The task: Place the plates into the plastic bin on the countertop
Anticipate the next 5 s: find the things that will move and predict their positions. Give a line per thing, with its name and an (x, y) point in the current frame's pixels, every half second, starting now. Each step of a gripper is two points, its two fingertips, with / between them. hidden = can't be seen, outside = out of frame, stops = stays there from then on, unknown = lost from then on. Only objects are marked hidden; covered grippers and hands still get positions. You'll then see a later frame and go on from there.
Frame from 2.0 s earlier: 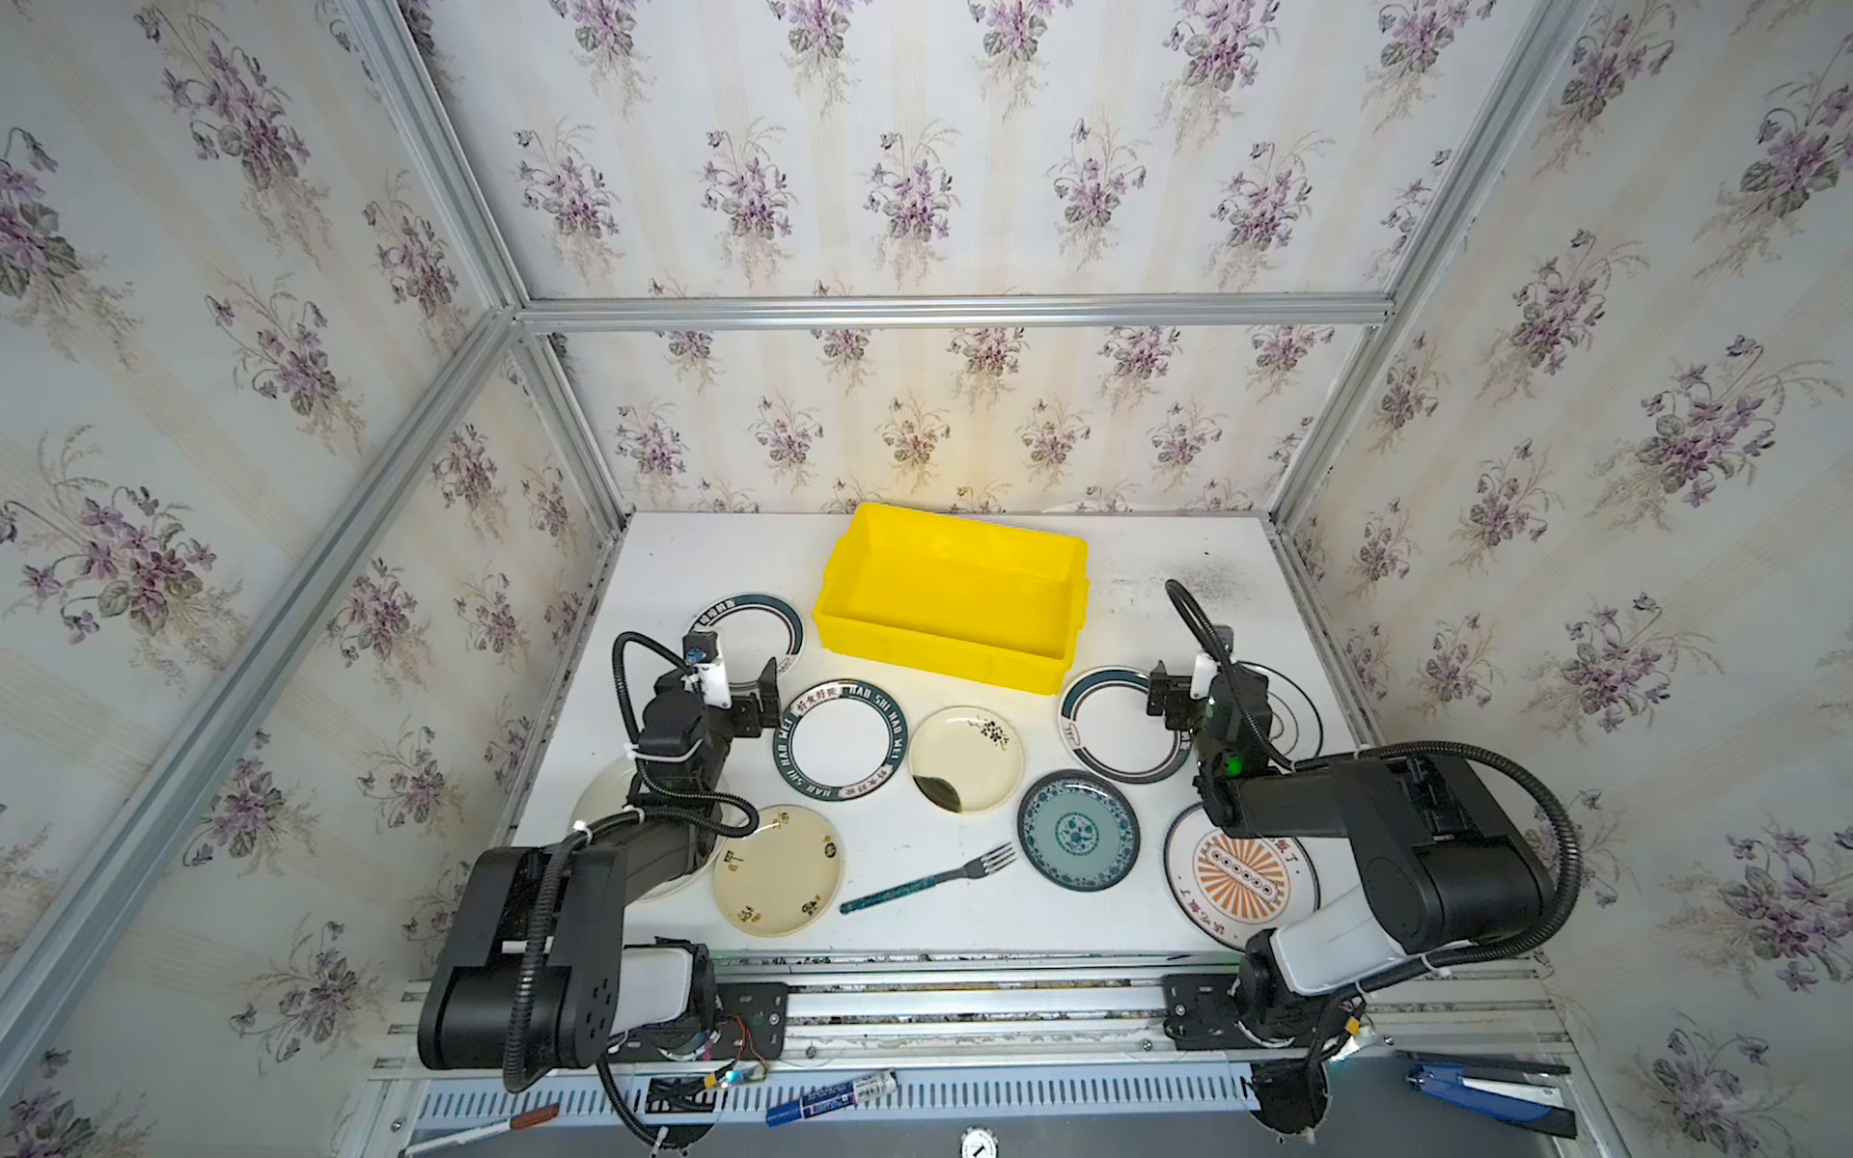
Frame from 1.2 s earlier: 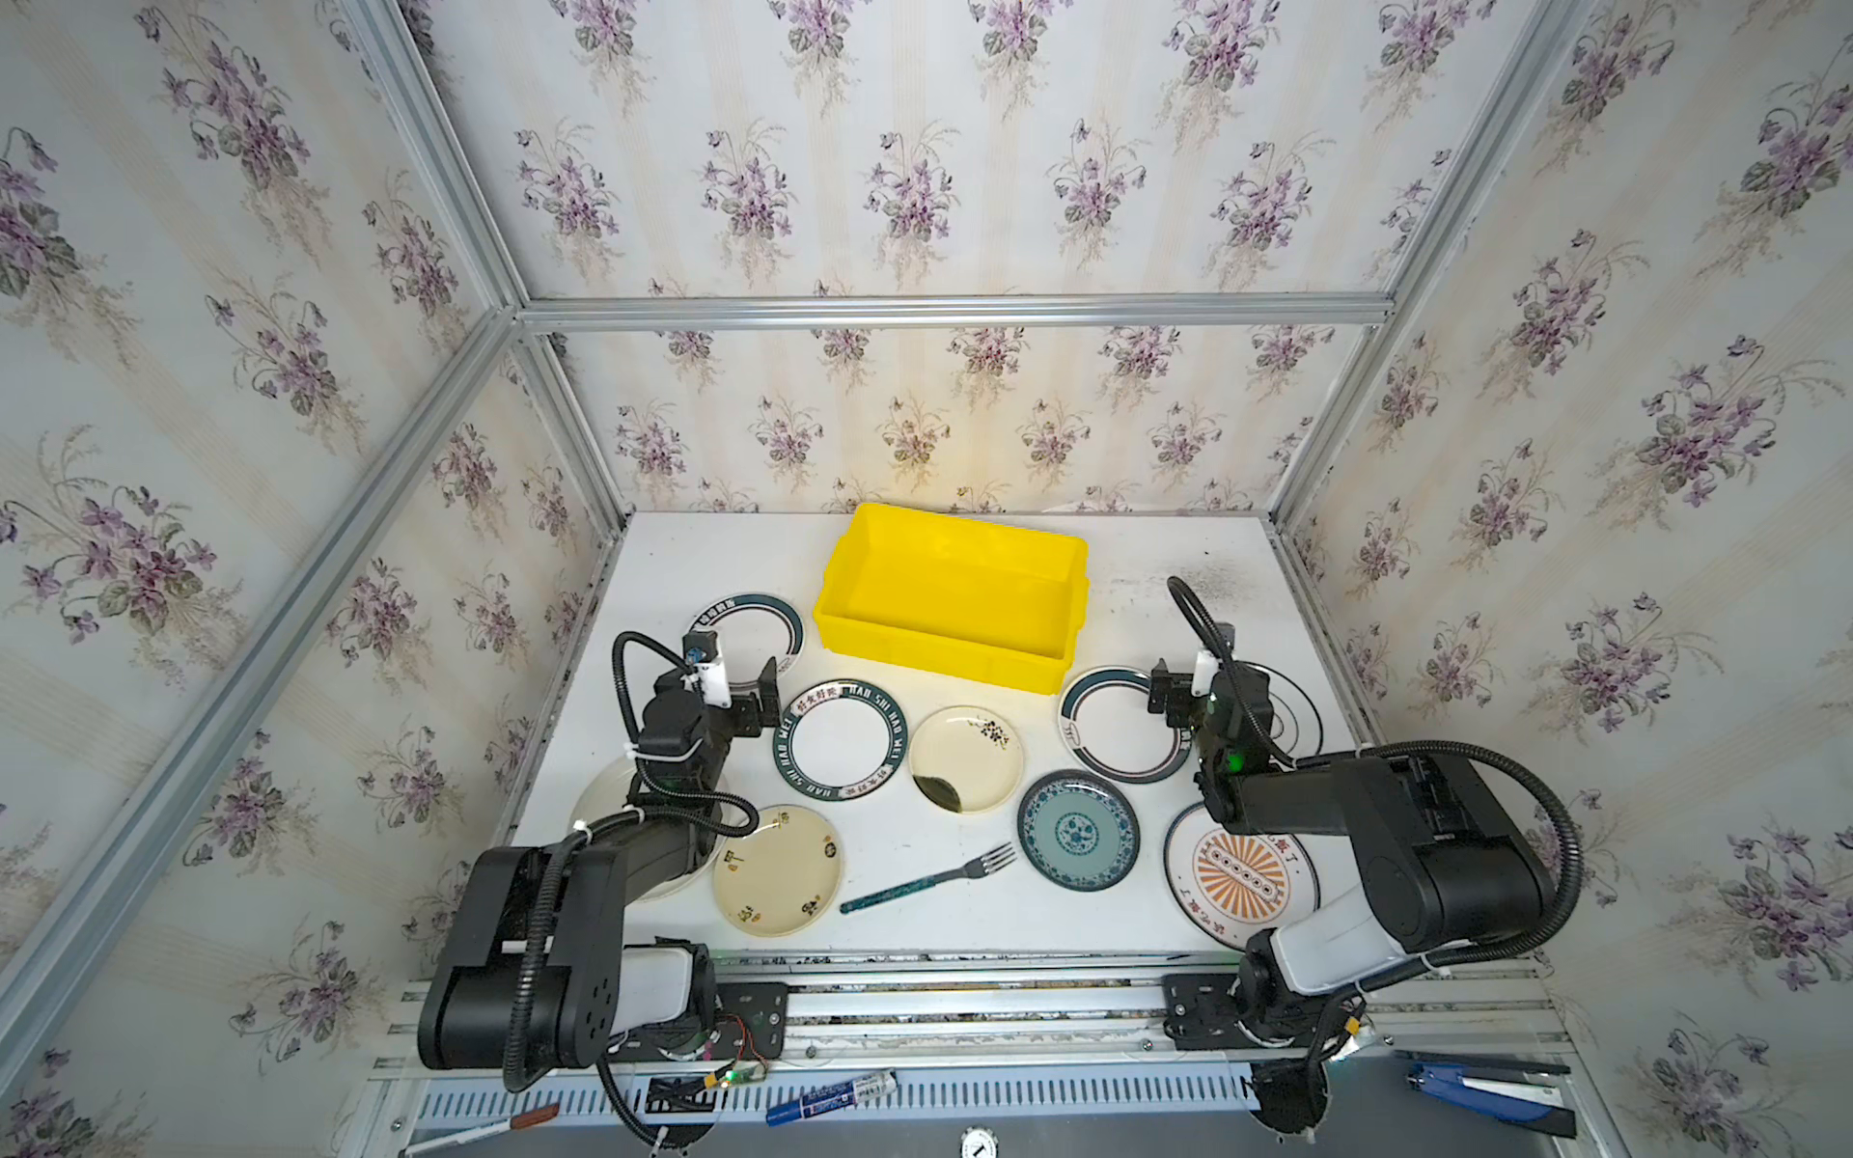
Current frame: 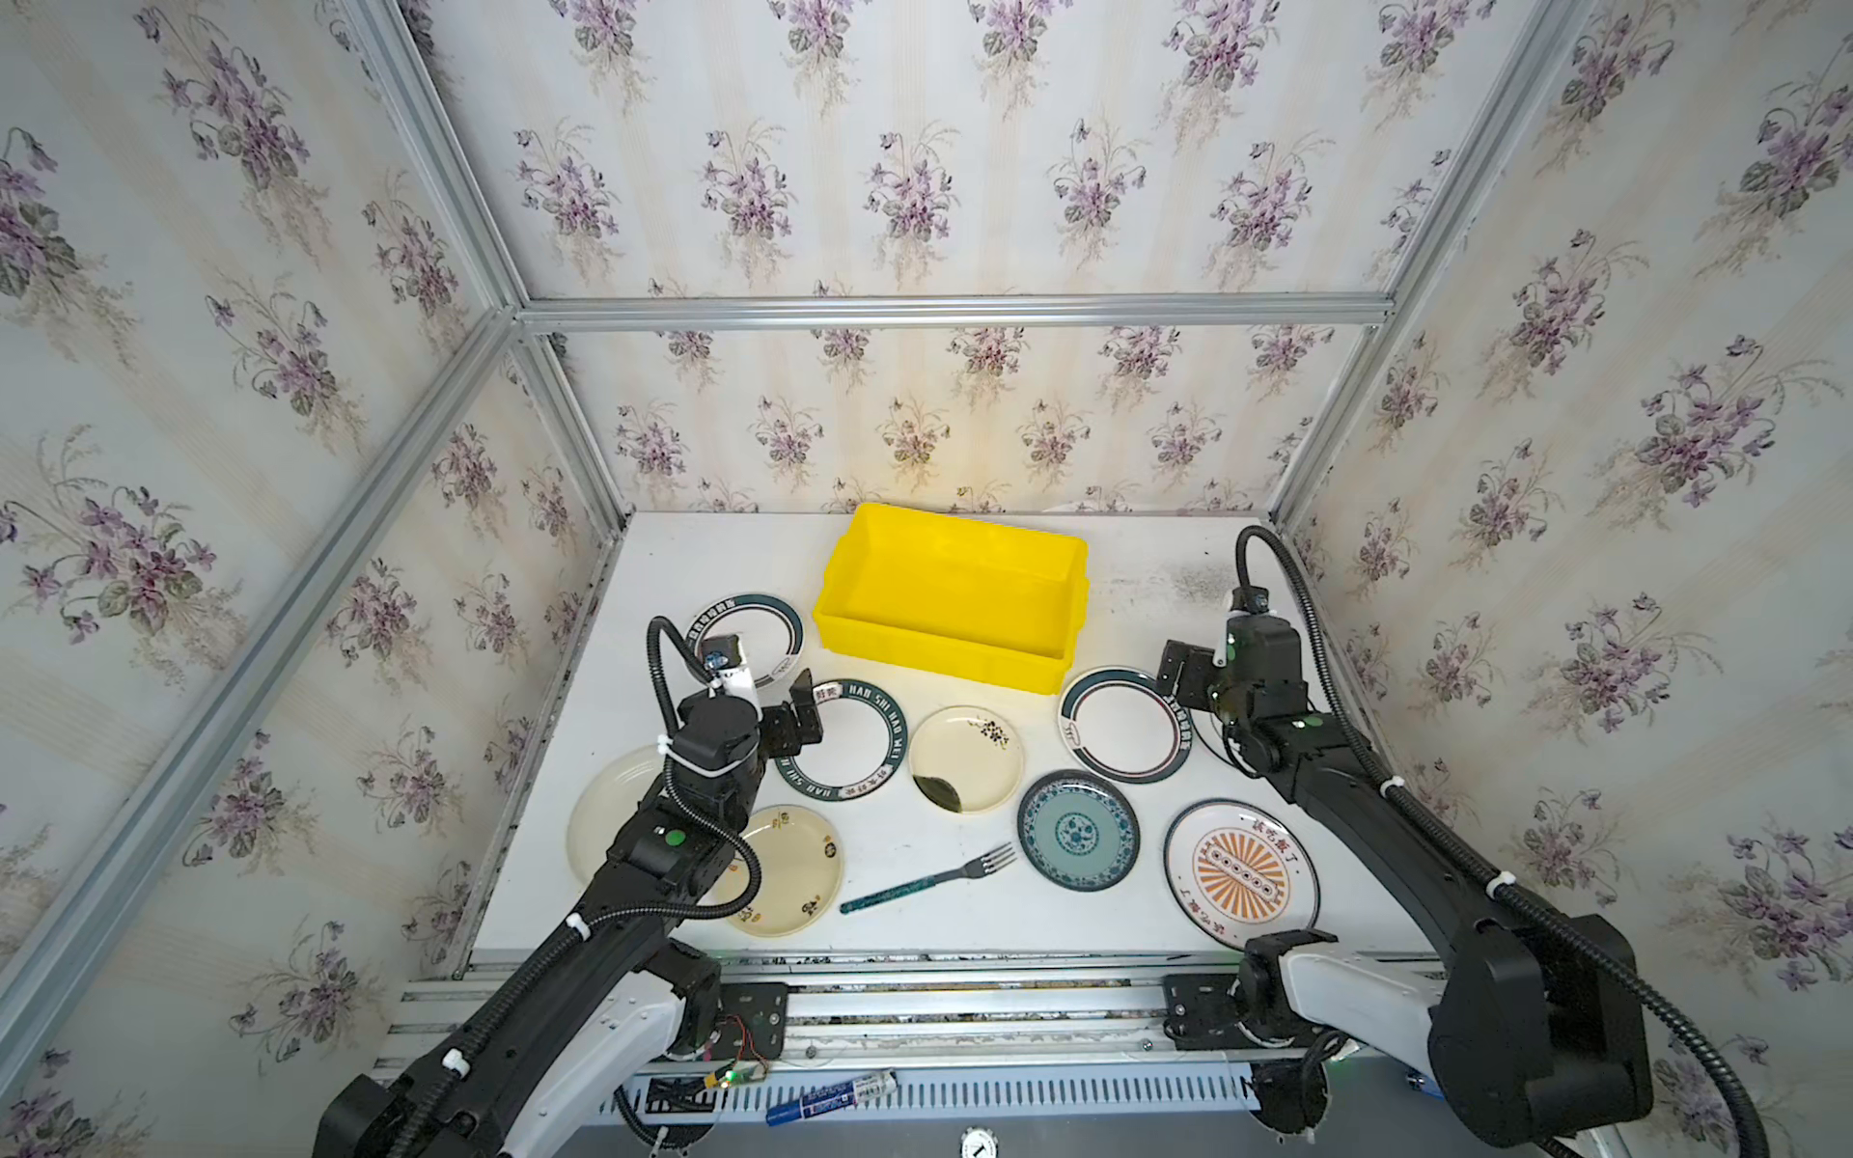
white plate with green and red rim: (1123, 724) (1123, 724) (1123, 724) (1123, 724) (1122, 720) (1119, 714) (1126, 709) (1144, 698) (1149, 666) (1089, 625) (1053, 606)
robot's left gripper: (728, 682)/(806, 673) (781, 713)/(855, 715) (800, 711)/(872, 718) stops
robot's right gripper: (1165, 652)/(1240, 667) (1203, 718)/(1270, 753) (1173, 735)/(1221, 771) (1157, 755)/(1188, 783) (1152, 759)/(1166, 776) (1158, 751)/(1162, 758) (1165, 742)/(1168, 747) (1188, 725)/(1193, 729) (1201, 694)/(1205, 698) (1145, 638)/(1150, 640) (1099, 599)/(1105, 600)

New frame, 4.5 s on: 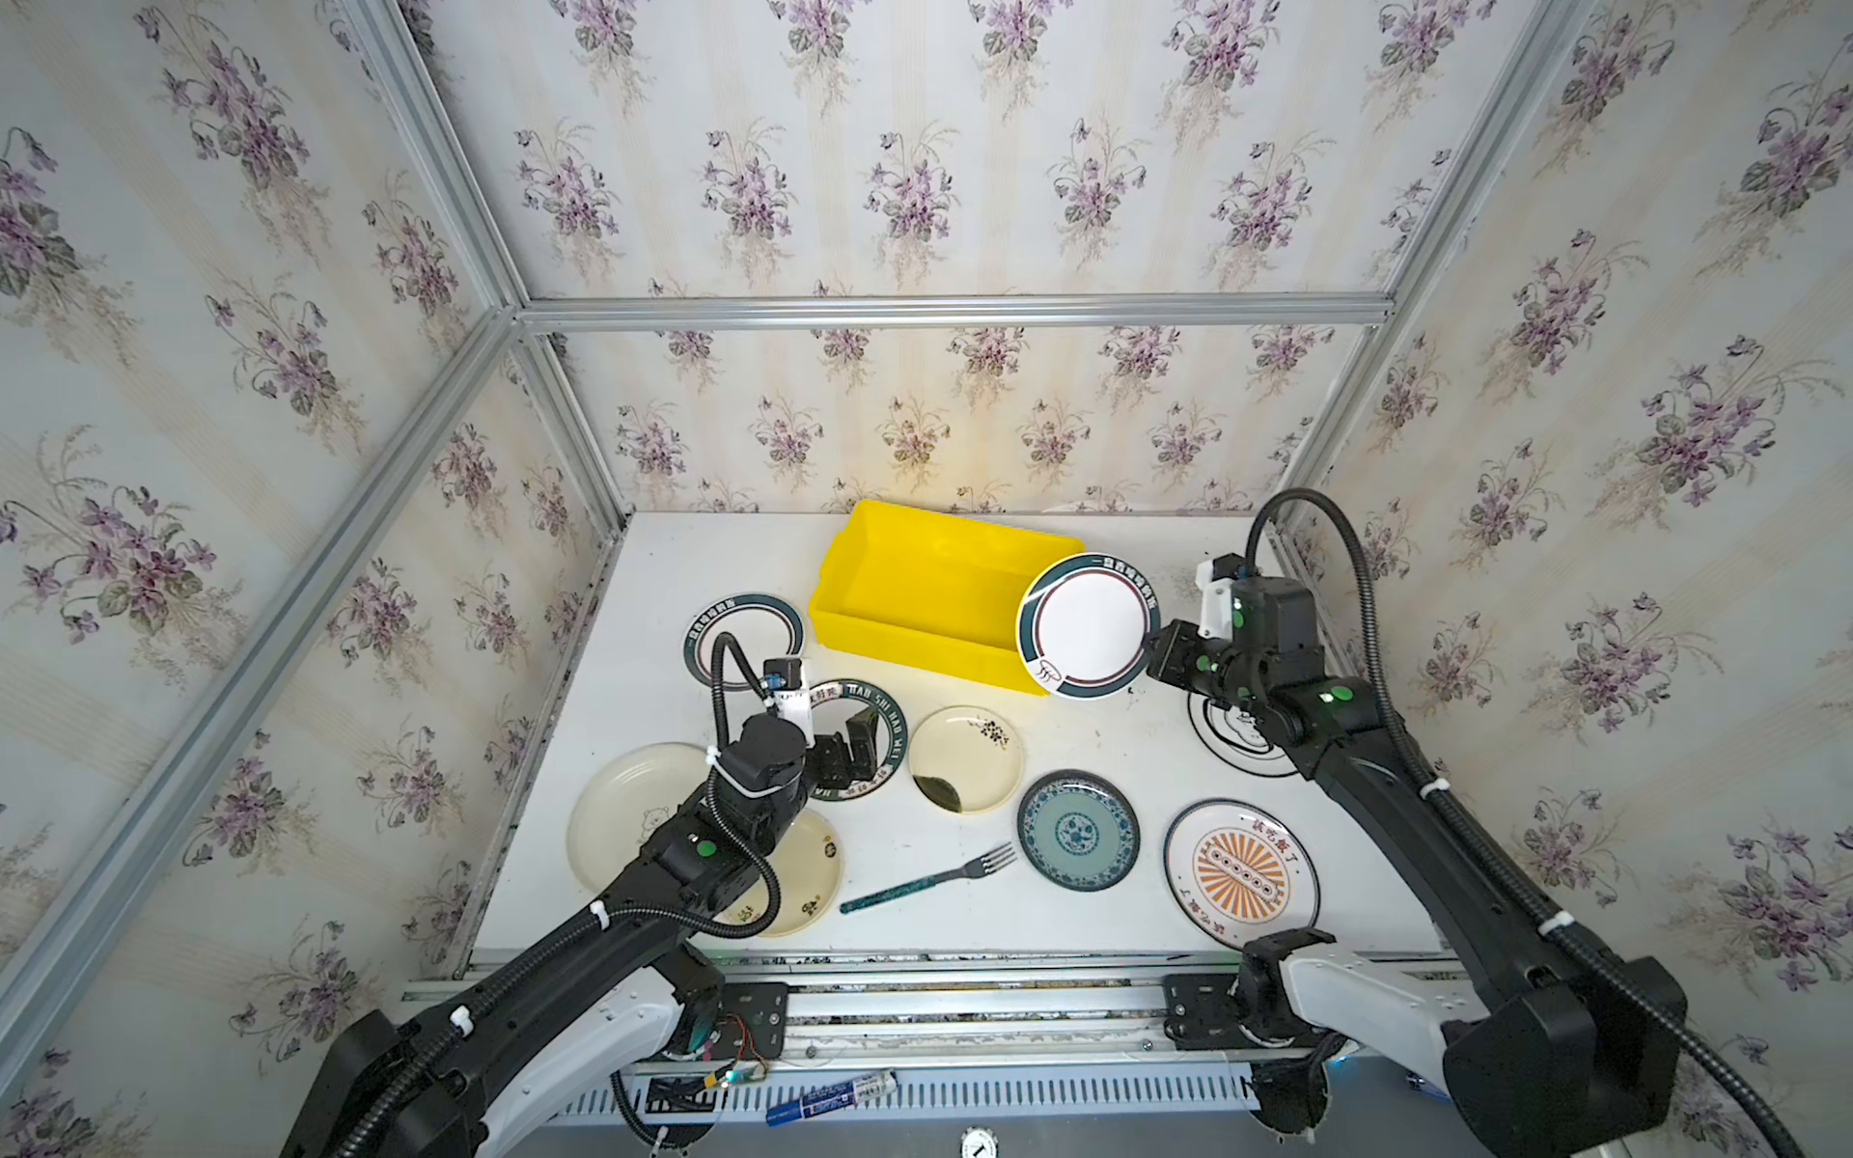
white plate with green and red rim: (1089, 625) (1053, 606) (1018, 594) (996, 603) (992, 609) stops
robot's left gripper: (804, 707)/(875, 710) (798, 707)/(870, 709) (796, 707)/(869, 708) (794, 709)/(867, 709) (791, 710)/(864, 711) (789, 710)/(863, 711) (796, 708)/(869, 711) (814, 711)/(884, 717) (818, 709)/(887, 717) (843, 707)/(908, 724) (839, 708)/(906, 724)
robot's right gripper: (1145, 638)/(1150, 640) (1099, 599)/(1105, 600) (1060, 594)/(1066, 595) (1033, 599)/(1039, 600) (1032, 604)/(1045, 606) (1033, 589)/(1060, 593) (1191, 624)/(1247, 653) (1261, 702)/(1321, 759) (1234, 726)/(1288, 782) (1220, 723)/(1265, 777) (1218, 706)/(1255, 751)

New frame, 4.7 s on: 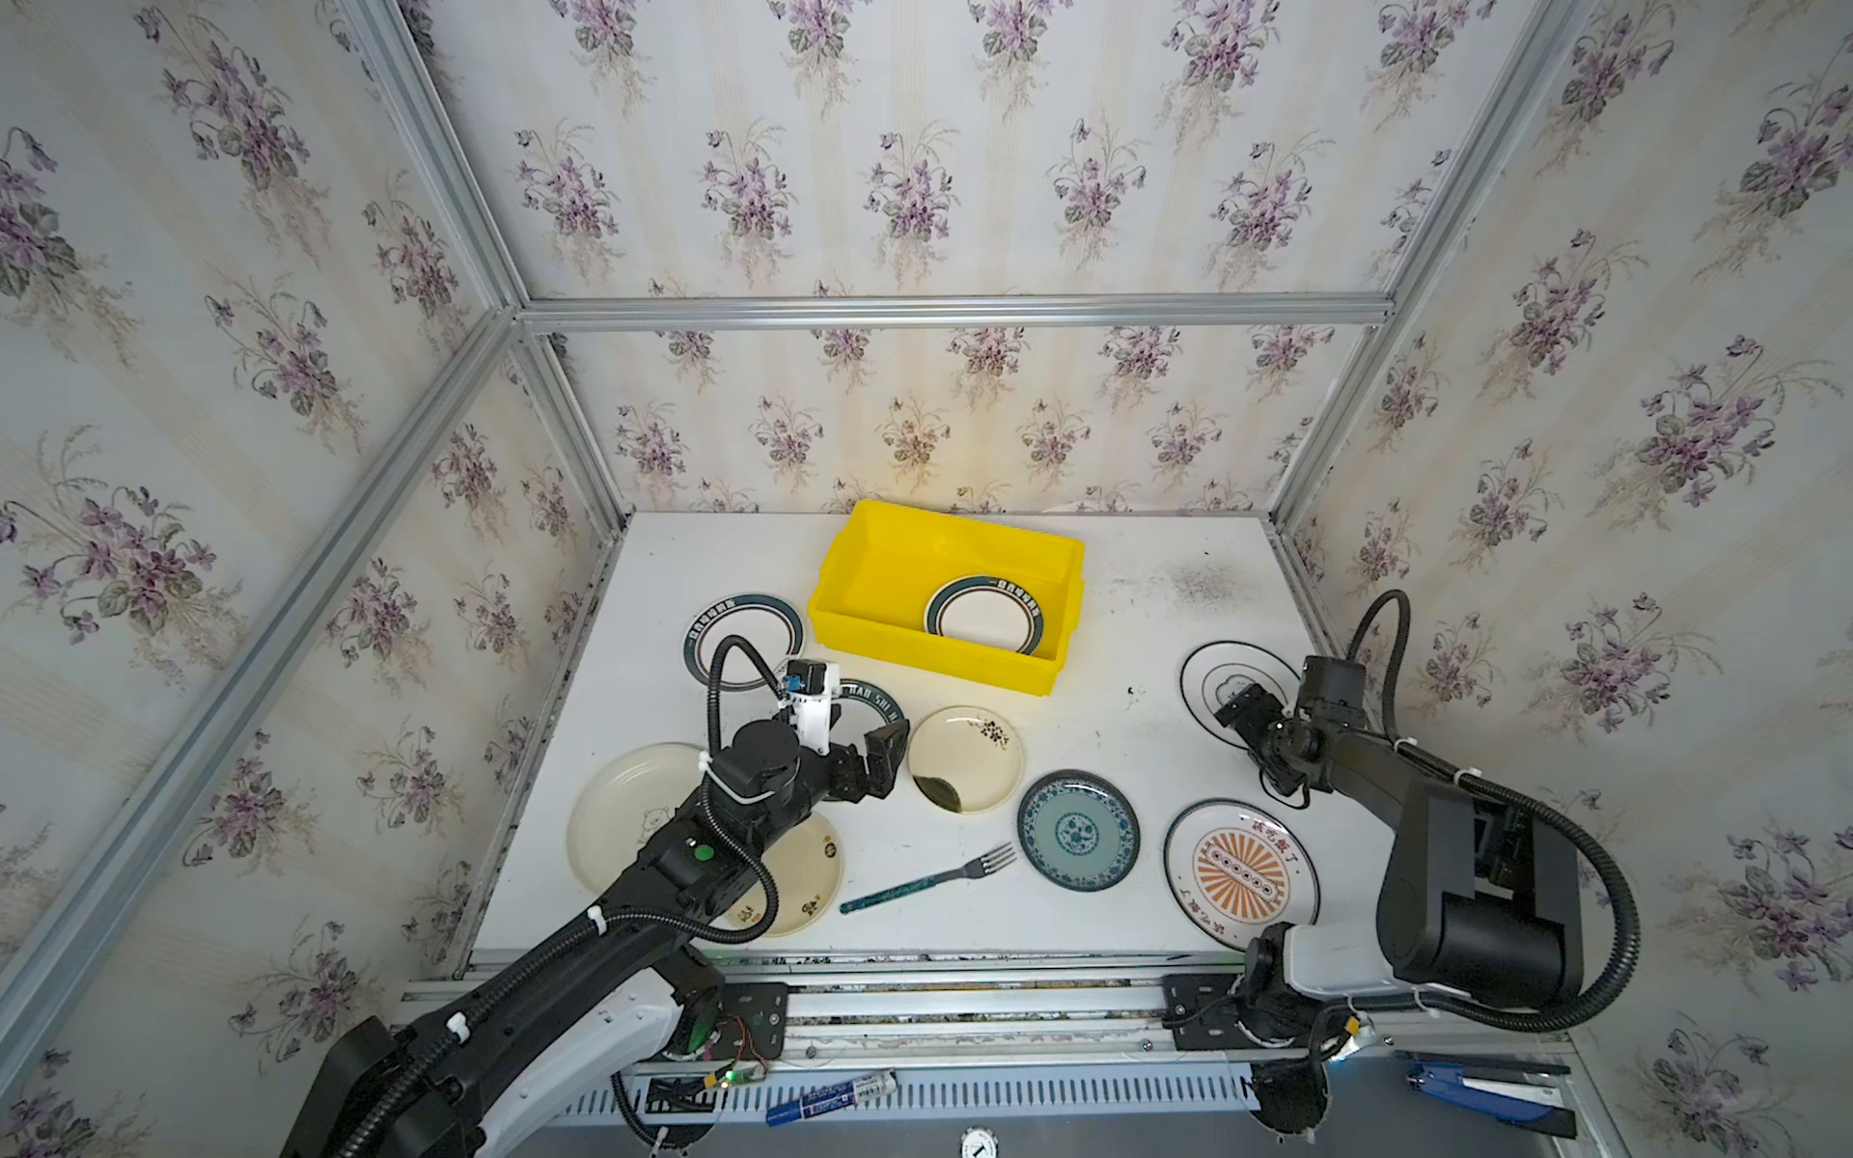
white plate with thin dark rings: (1242, 695) (1237, 685) (1234, 679) (1221, 673) (1205, 671) (1167, 701) (1161, 703) (1155, 683) stops
robot's right gripper: (1219, 714)/(1261, 763) (1219, 707)/(1254, 750) (1228, 718)/(1249, 746) (1230, 720)/(1241, 738) (1228, 725)/(1233, 733) (1225, 726)/(1234, 739) (1211, 711)/(1227, 731) (1205, 714)/(1211, 723) (1204, 711)/(1209, 718) (1207, 706)/(1211, 712) (1221, 699)/(1225, 704)

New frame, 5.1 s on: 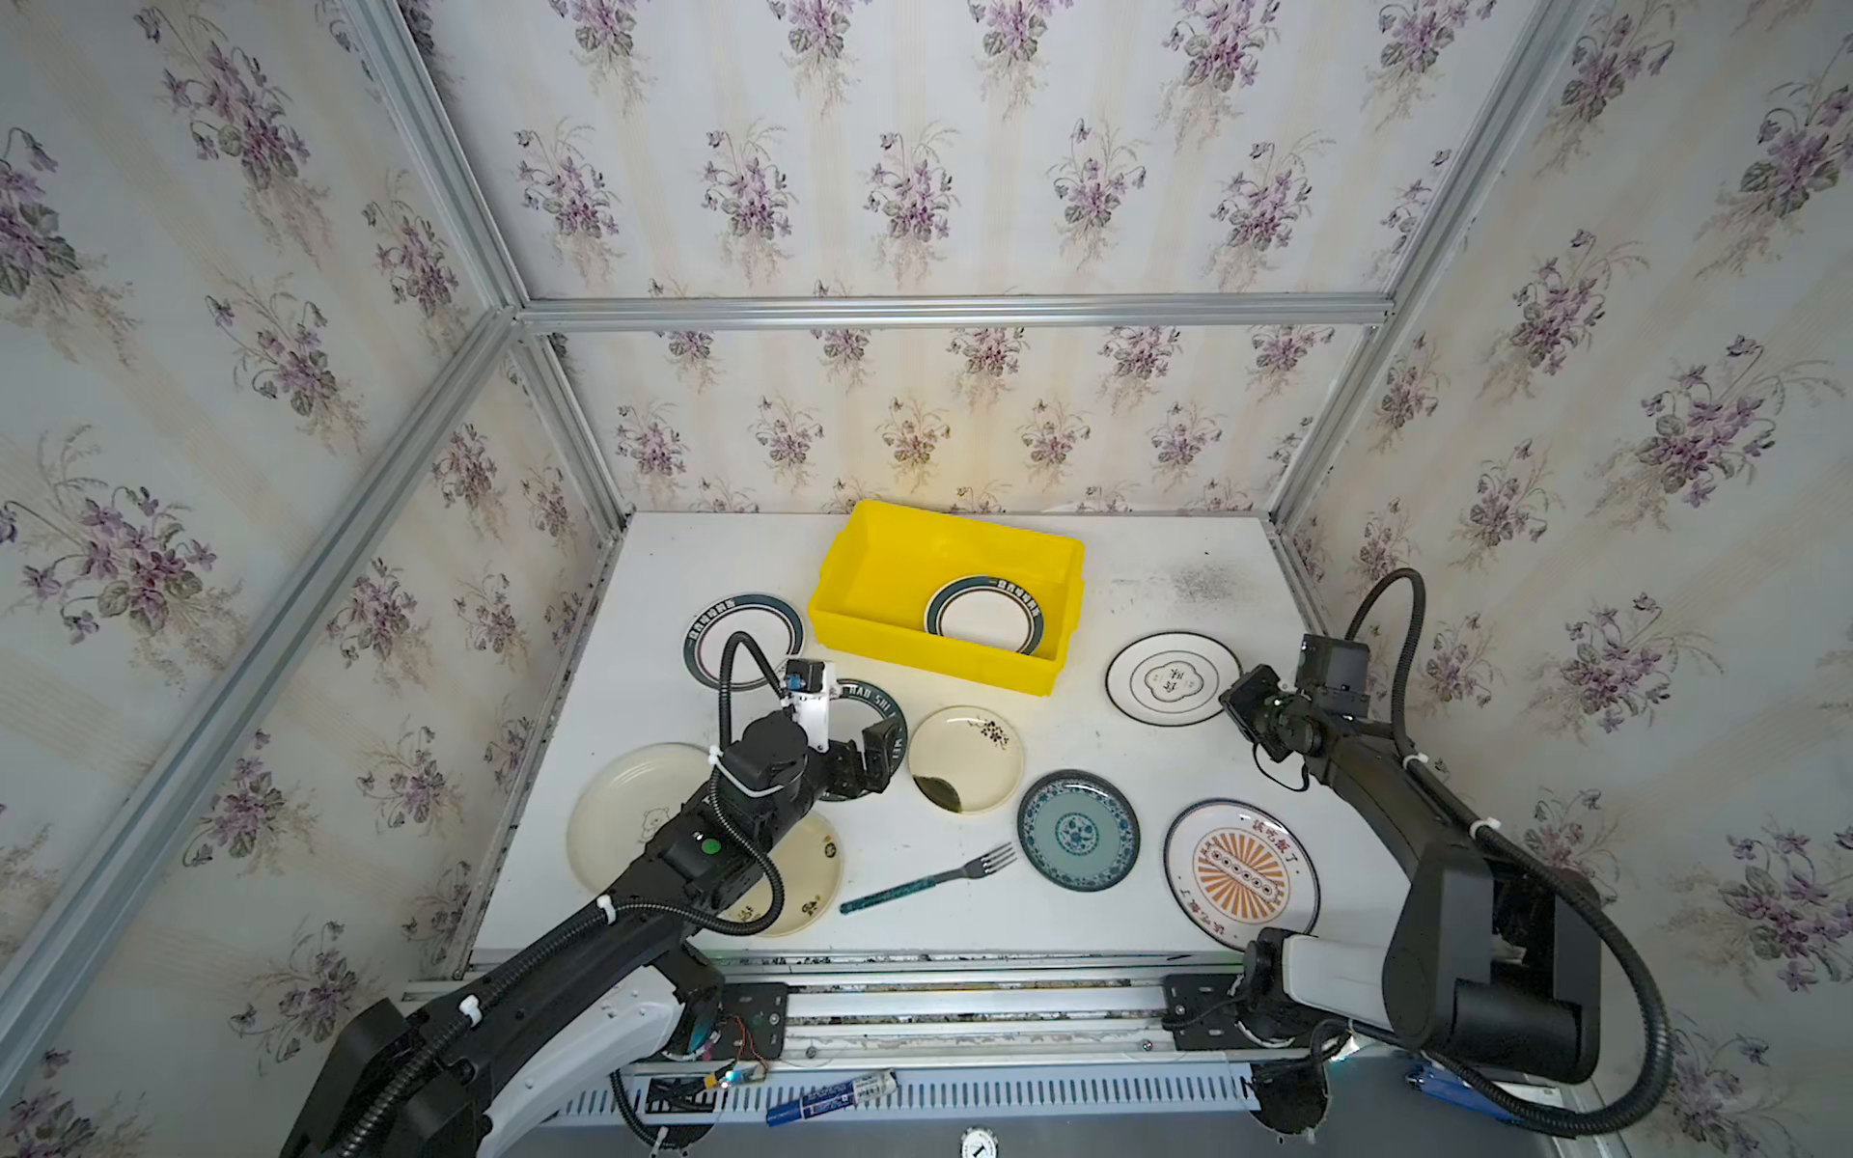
white plate with thin dark rings: (1173, 677) (1170, 656) (1126, 624) (1050, 584) (1007, 567) (990, 602) (979, 599) (974, 603) stops
robot's left gripper: (829, 708)/(898, 721) (832, 709)/(900, 722) (863, 711)/(923, 738) (868, 711)/(926, 740) (863, 708)/(923, 737) stops
robot's right gripper: (1227, 695)/(1231, 700) (1227, 673)/(1232, 677) (1194, 630)/(1199, 634) (1100, 576)/(1105, 579) (1058, 557)/(1064, 559) (1037, 593)/(1042, 596) (1025, 595)/(1033, 598) (1008, 591)/(1040, 602) (1043, 566)/(1087, 578) (1157, 666)/(1213, 687) (1167, 768)/(1235, 802)

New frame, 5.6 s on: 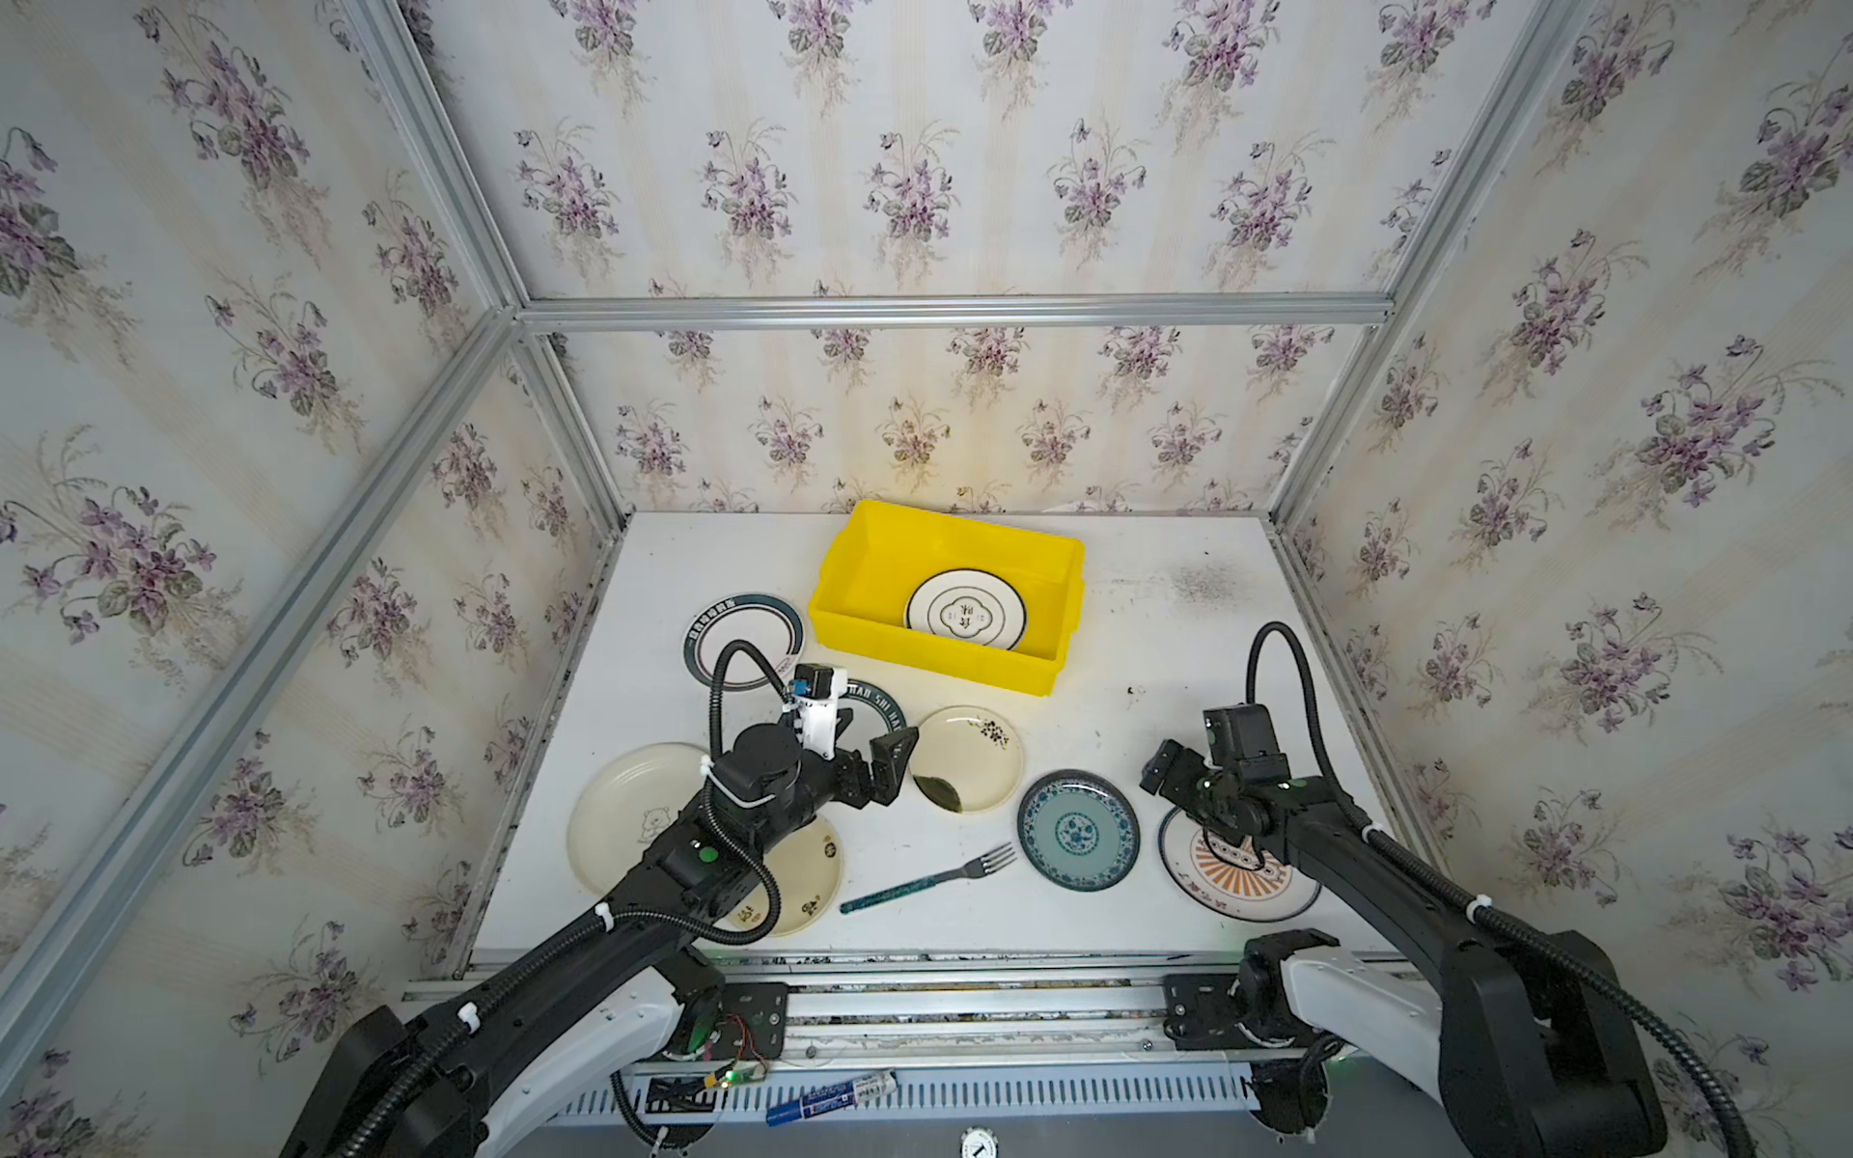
orange sunburst plate: (1239, 854) (1218, 828) (1201, 807) (1201, 805) (1201, 805) (1201, 805) (1192, 790) (1180, 771) (1173, 764) (1180, 756) (1187, 748)
robot's right gripper: (1144, 772)/(1201, 809) (1129, 734)/(1182, 769) (1143, 713)/(1196, 750) (1227, 728)/(1290, 779) (1219, 804)/(1282, 864) (1219, 826)/(1265, 876) (1227, 816)/(1249, 847) (1220, 813)/(1230, 829) (1215, 815)/(1220, 824) (1223, 802)/(1227, 809) (1236, 793)/(1240, 799)

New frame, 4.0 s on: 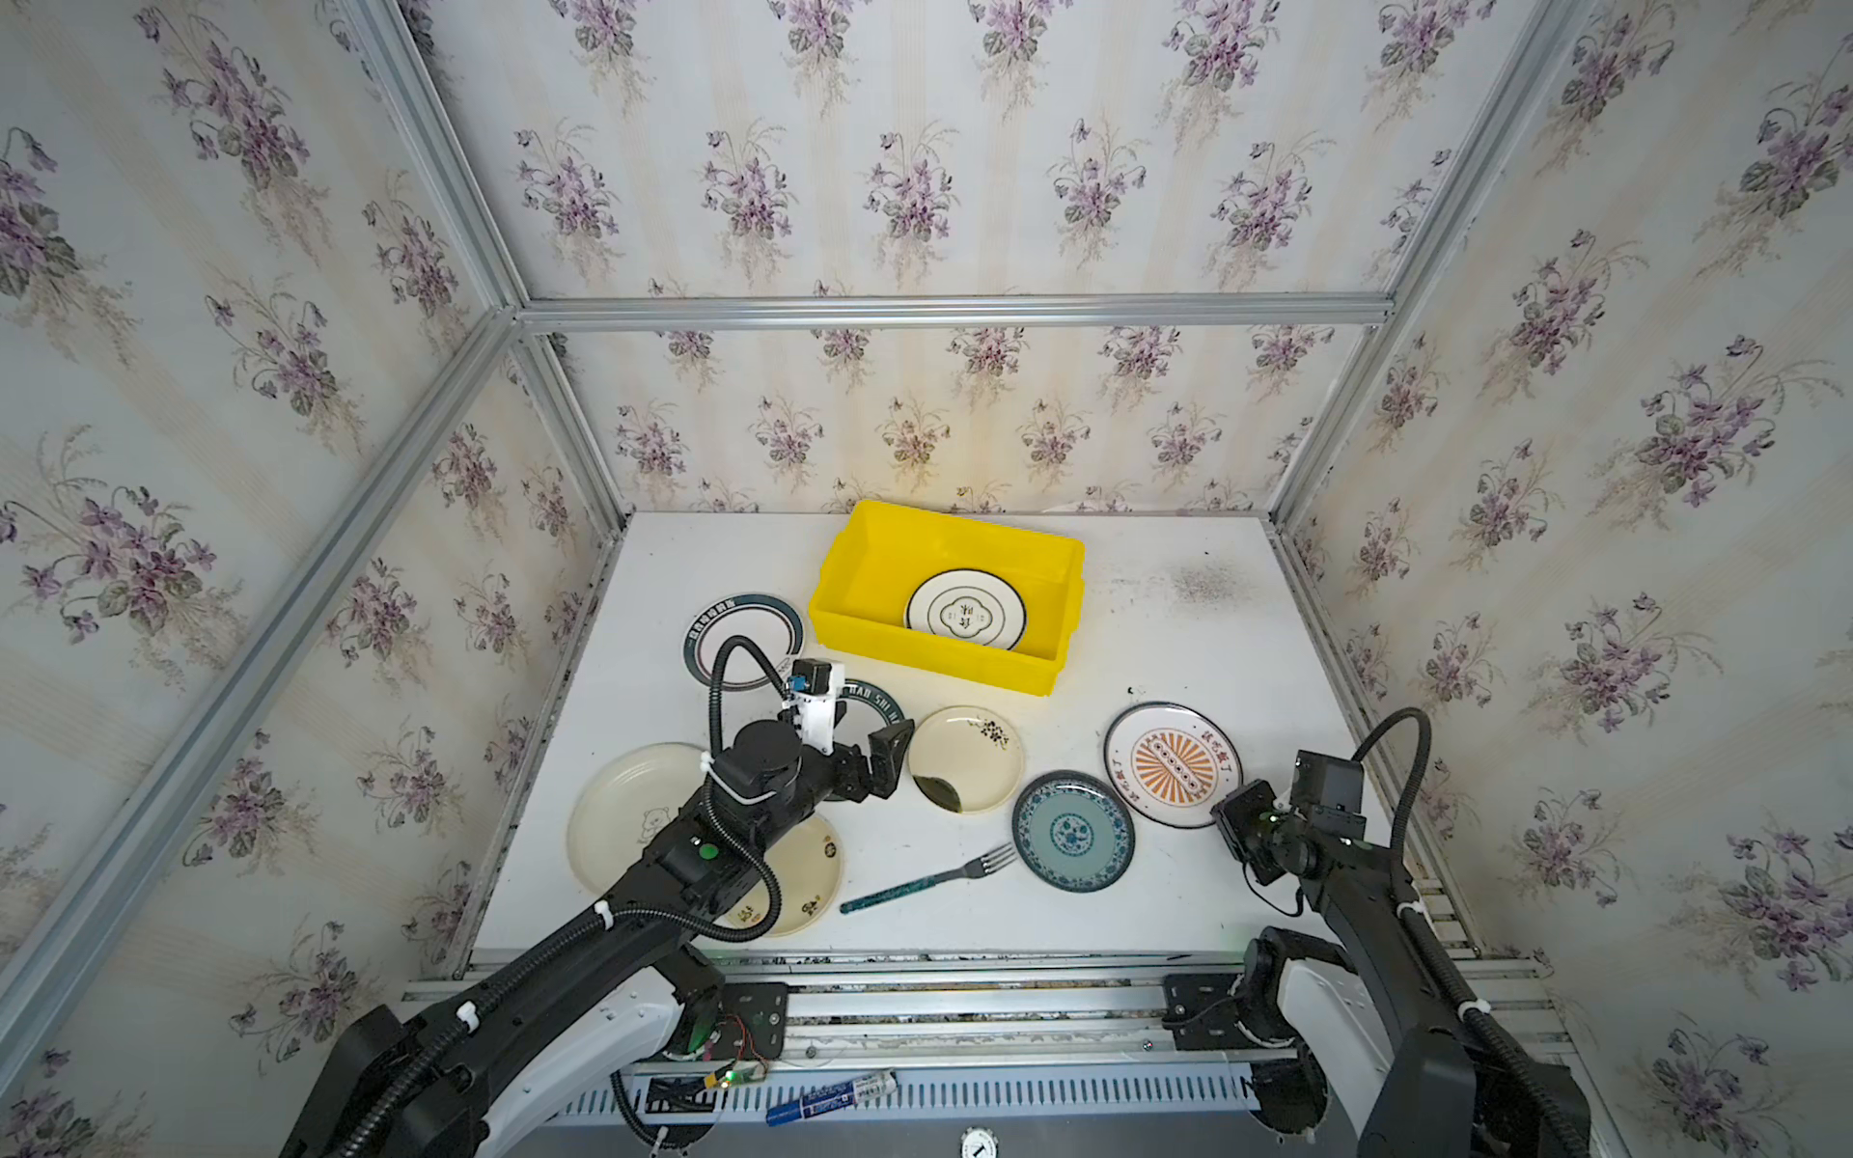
orange sunburst plate: (1173, 764) (1180, 756) (1187, 748) (1193, 737) (1187, 686) (1100, 599) (1023, 570) (987, 581) (975, 603) stops
robot's left gripper: (847, 705)/(912, 724) (847, 706)/(912, 724) (845, 707)/(910, 724) (840, 709)/(906, 725) (827, 709)/(894, 723) (823, 709)/(892, 721) (815, 707)/(884, 718) (799, 708)/(870, 715) (798, 711)/(869, 716) (792, 710)/(864, 714) (774, 683)/(848, 671)
robot's right gripper: (1215, 815)/(1220, 824) (1223, 802)/(1227, 809) (1236, 793)/(1240, 799) (1244, 770)/(1248, 776) (1242, 715)/(1246, 721) (1160, 616)/(1164, 620) (1077, 572)/(1081, 575) (1024, 579)/(1029, 582) (1006, 589)/(1033, 602) (1007, 570)/(1068, 594) (1034, 640)/(1094, 651)

